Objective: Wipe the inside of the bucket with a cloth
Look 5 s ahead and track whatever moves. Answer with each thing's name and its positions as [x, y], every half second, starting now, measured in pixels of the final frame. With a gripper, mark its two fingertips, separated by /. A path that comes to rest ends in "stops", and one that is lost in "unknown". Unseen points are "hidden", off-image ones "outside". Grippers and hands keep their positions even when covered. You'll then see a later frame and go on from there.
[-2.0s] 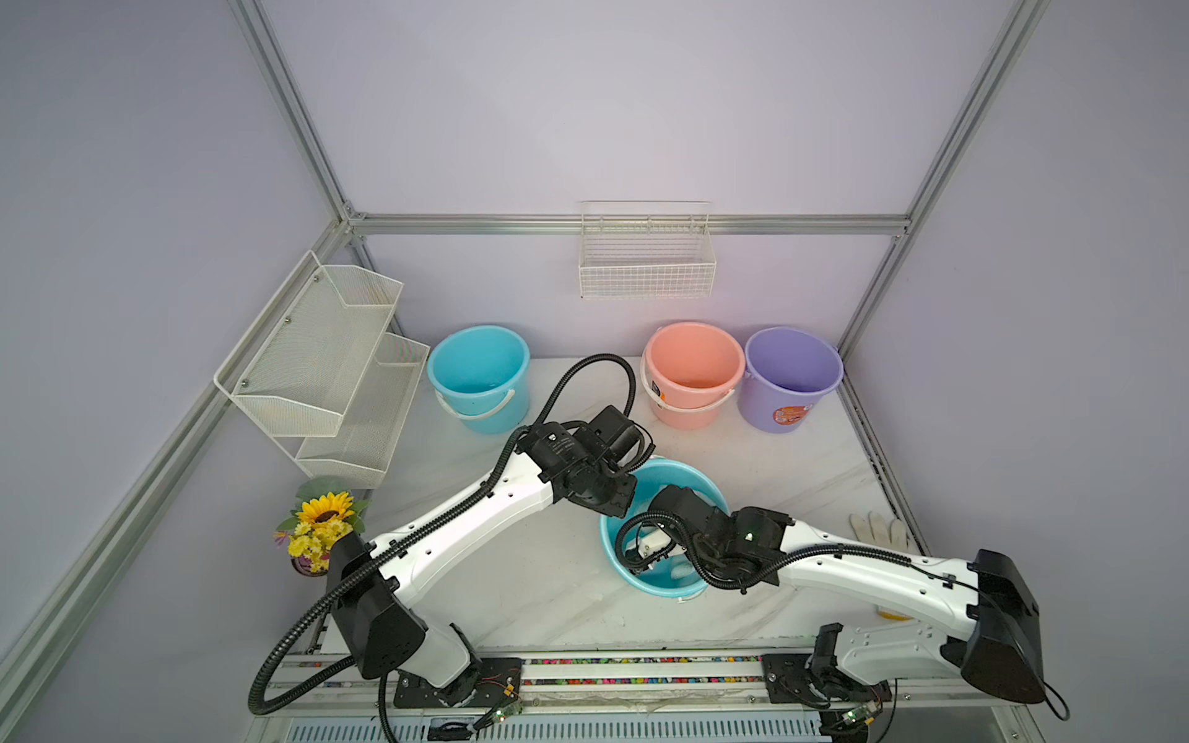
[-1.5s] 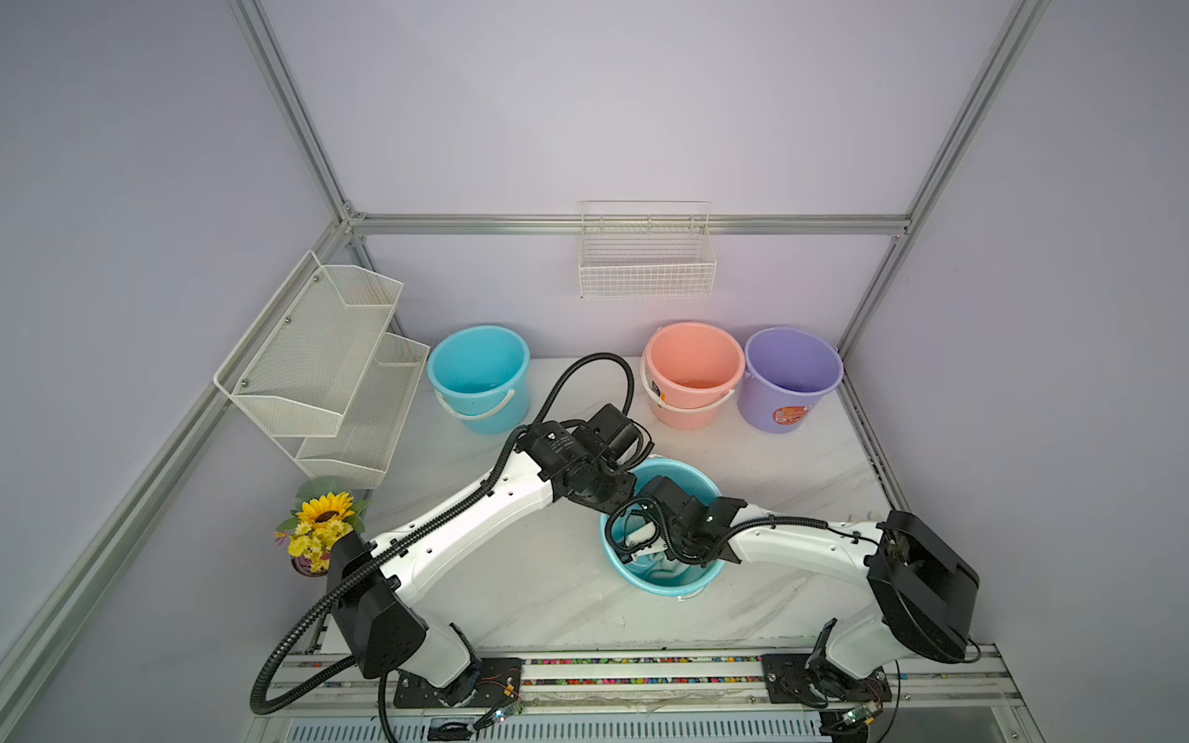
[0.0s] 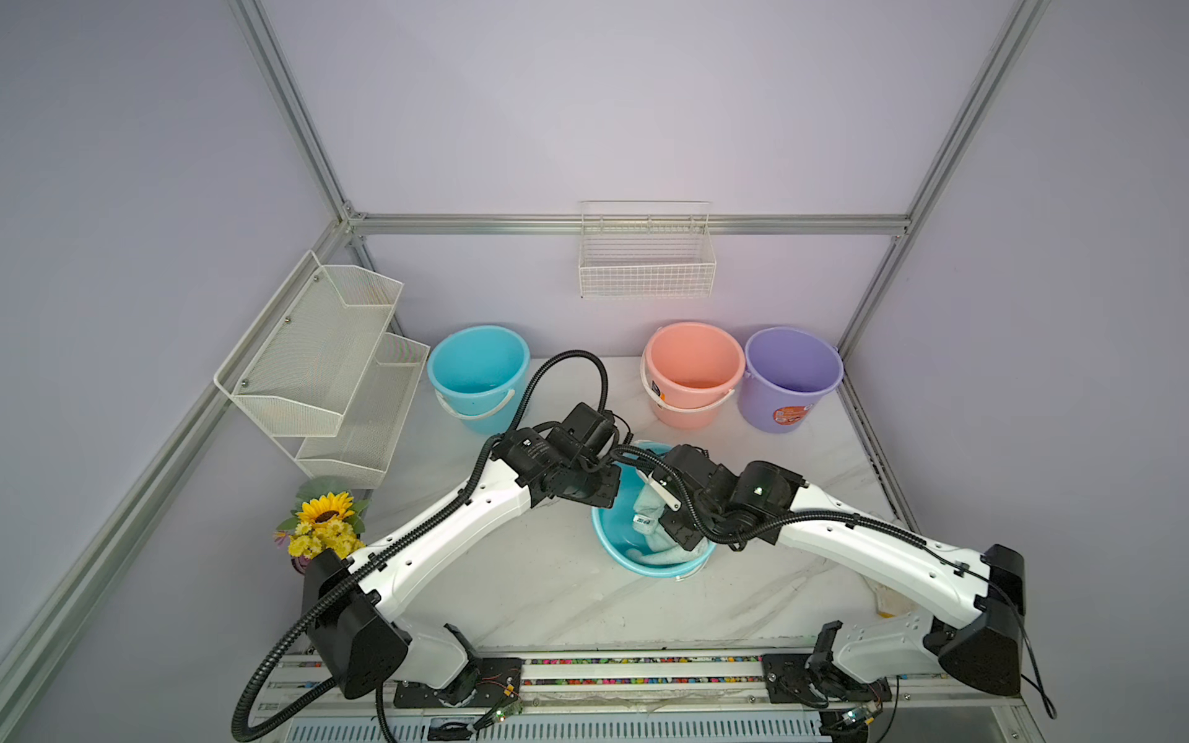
mint green cloth: [656, 526] [645, 530] [635, 534] [642, 524] [637, 525] [629, 529] [626, 528] [635, 496] [639, 480] [633, 488] [628, 496]
right gripper: [660, 526]/[669, 531] [648, 530]/[657, 536] [637, 534]/[644, 542] [641, 517]/[647, 527] [633, 517]/[639, 527] [623, 528]/[628, 537] [619, 528]/[624, 537] [631, 494]/[636, 504] [637, 477]/[641, 488] [630, 484]/[635, 495] [624, 492]/[630, 502]

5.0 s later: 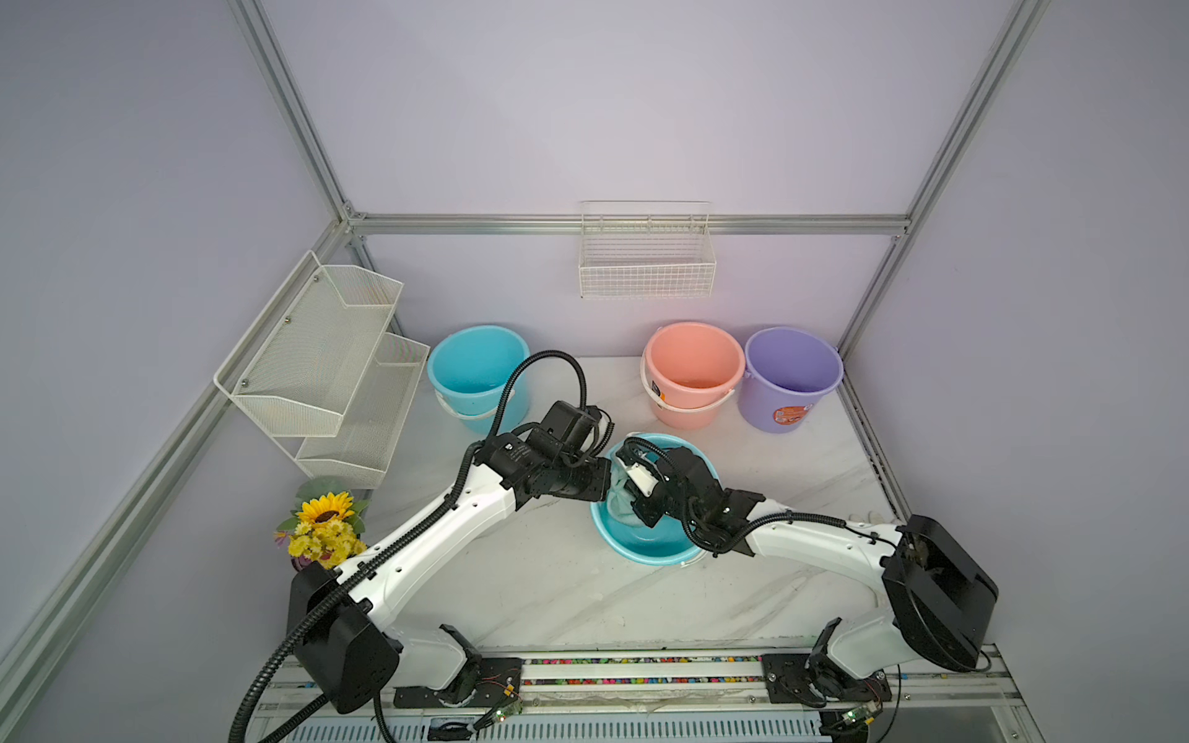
mint green cloth: [628, 496] [646, 483] [648, 451] [679, 489] [678, 529] [644, 538] [647, 498] [677, 484] [699, 505] [684, 521] [656, 534]
right gripper: [624, 492]/[630, 502] [641, 479]/[646, 472] [648, 461]/[656, 453] [676, 486]/[685, 481] [678, 523]/[688, 524] [645, 534]/[652, 540] [646, 493]/[652, 488] [675, 477]/[684, 473] [700, 496]/[709, 493] [688, 516]/[697, 519] [660, 528]/[669, 533]

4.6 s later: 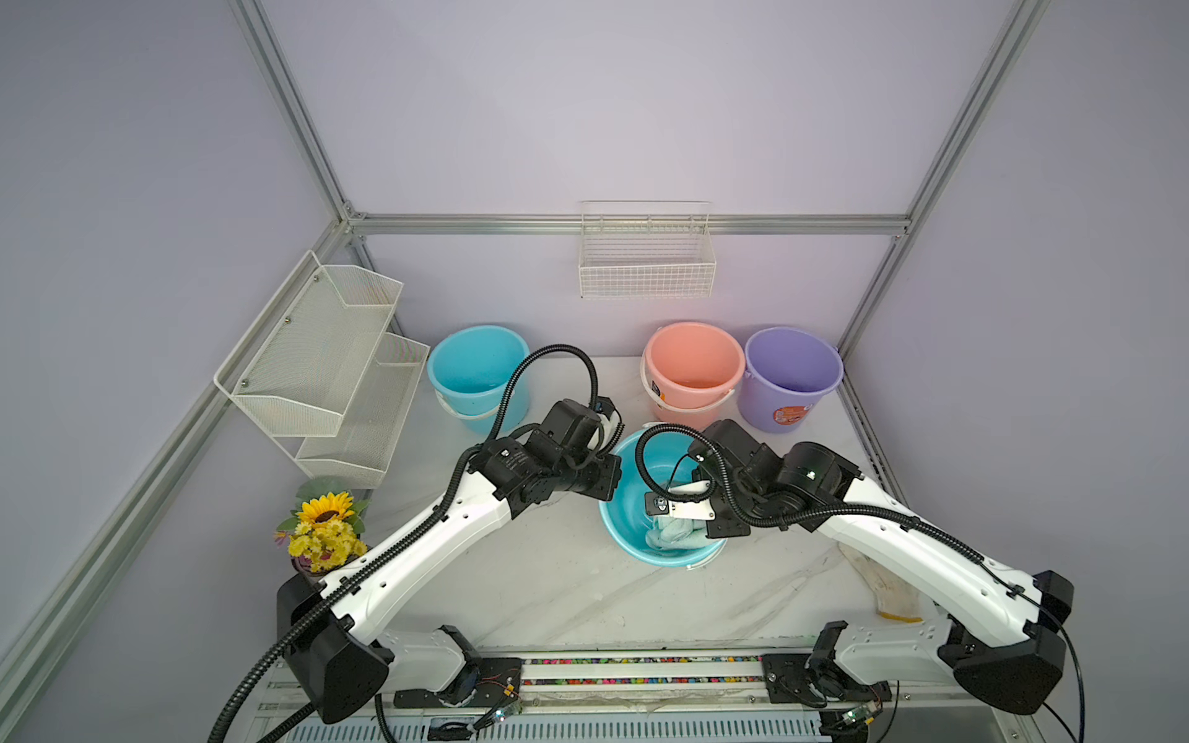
mint green cloth: [680, 524] [650, 537] [626, 520] [631, 514] [645, 507] [660, 493] [690, 514] [676, 543] [655, 517] [634, 492] [668, 458]
right gripper: [684, 520]/[693, 524] [654, 529]/[663, 535] [631, 512]/[638, 522] [631, 503]/[638, 512] [643, 496]/[649, 502] [658, 486]/[666, 479] [688, 504]/[697, 501] [679, 532]/[689, 531] [659, 508]/[668, 504] [638, 484]/[647, 477] [671, 463]/[680, 457]

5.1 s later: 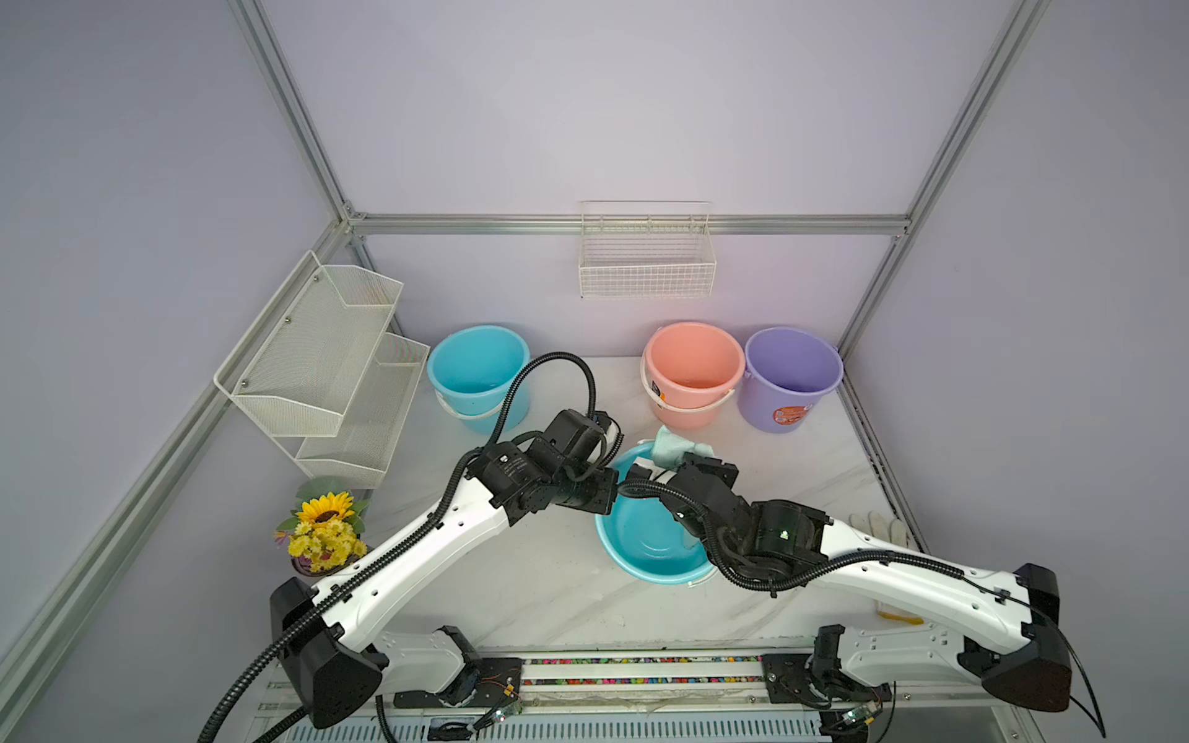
blue bucket with label: [663, 513] [665, 515] [660, 507] [632, 458] [604, 410] [591, 387] [588, 381] [585, 376] stops
mint green cloth: [678, 451] [676, 550] [630, 531] [667, 483] [704, 435] [722, 415] [728, 412] [734, 410] [746, 408] [757, 407] [759, 408]
left gripper: [596, 509]/[607, 509] [598, 507]/[609, 507] [594, 503]/[606, 503] [574, 458]/[585, 457] [553, 414]/[564, 411] [548, 388]/[561, 382] [555, 375]/[569, 364] [562, 362]/[578, 347] [604, 368]/[618, 352] [644, 380]/[655, 366] [649, 381]/[659, 371]
right gripper: [680, 459]/[689, 453] [678, 535]/[687, 531] [633, 531]/[641, 539] [674, 482]/[683, 485] [714, 434]/[725, 432] [733, 413]/[745, 409] [739, 411]/[750, 408] [745, 409]/[756, 406] [757, 409]/[768, 405] [768, 409]/[779, 405] [770, 410]/[781, 406]

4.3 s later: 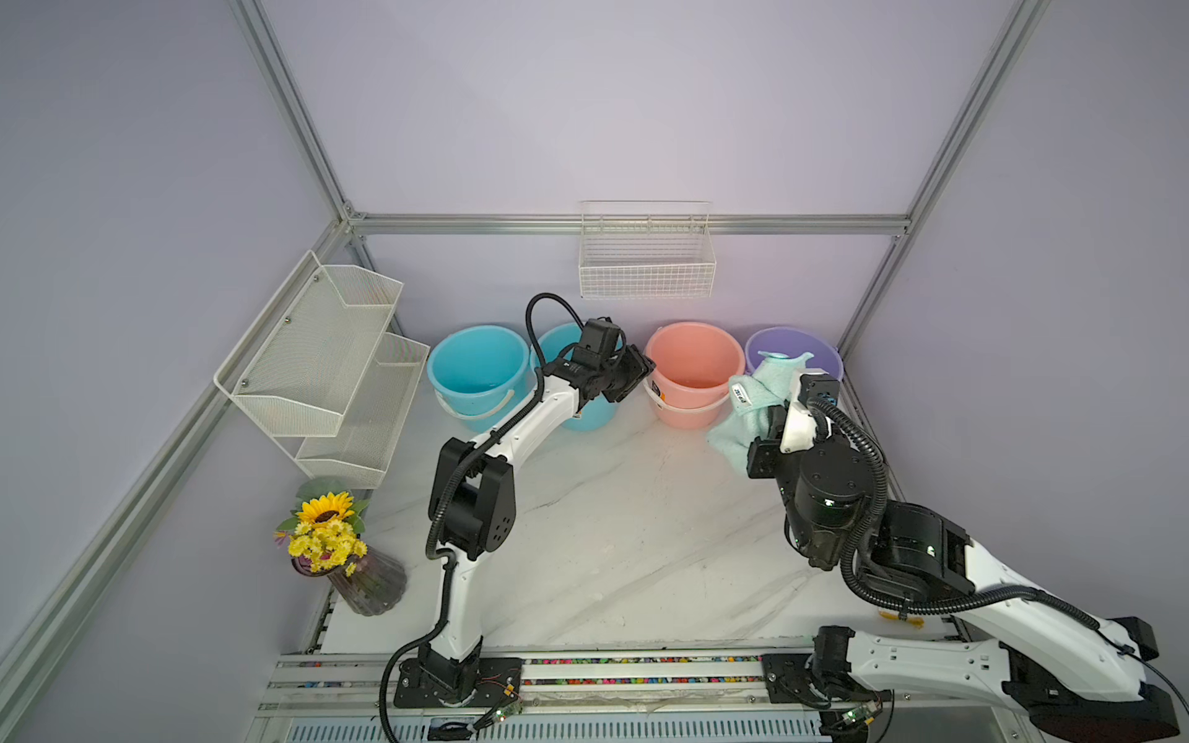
pink bucket: [691, 375] [693, 375] [695, 375] [692, 388] [679, 431] [648, 474] [629, 489] [625, 490] [624, 490] [630, 487] [635, 490]
left gripper: [643, 379]/[654, 364] [647, 381]/[657, 369] [651, 382]/[661, 374] [649, 391]/[658, 385] [635, 431]/[644, 424] [597, 470]/[608, 463] [573, 492]/[585, 486] [564, 486]/[577, 481] [567, 483]/[580, 481] stops

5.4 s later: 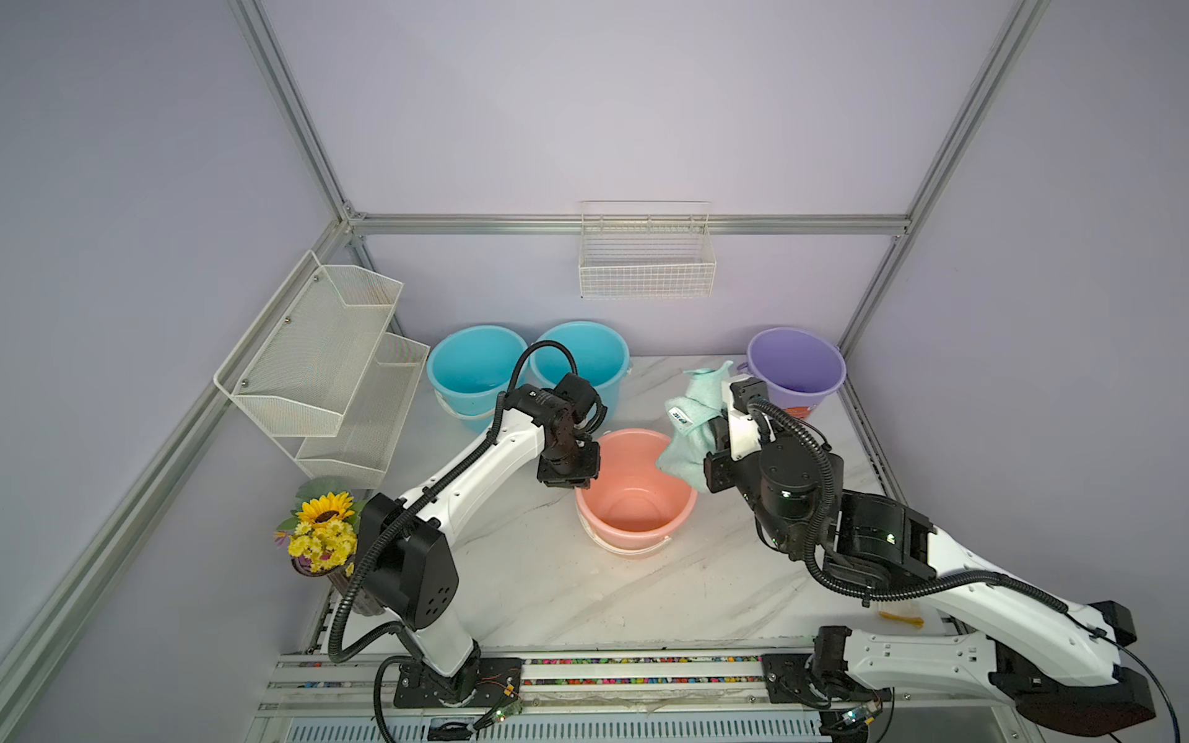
pink bucket: [633, 490] [632, 489] [641, 484] [641, 499] [641, 512] [633, 509] [636, 516] [639, 519] [639, 516] [642, 513] [652, 516]
mint green cloth: [697, 424] [626, 466] [620, 496] [628, 513] [627, 522] [617, 518] [637, 537] [636, 542] [621, 526] [622, 521] [637, 531]
left gripper: [574, 485]/[585, 485] [570, 487]/[583, 487] [577, 488]/[590, 488] [579, 502]/[592, 503] [580, 513]/[593, 515] [574, 515]/[587, 518] [574, 517]/[587, 521] [577, 519]/[590, 523] [578, 520]/[592, 524] [582, 519]/[595, 522] [593, 513]/[606, 516]
right gripper: [710, 420]/[721, 414] [626, 455]/[635, 450] [618, 489]/[626, 484] [623, 508]/[630, 502] [623, 517]/[630, 511] [611, 511]/[619, 507] [635, 531]/[644, 527] [634, 536]/[643, 533] [617, 522]/[625, 517] [619, 516]/[626, 510] [633, 528]/[643, 524]

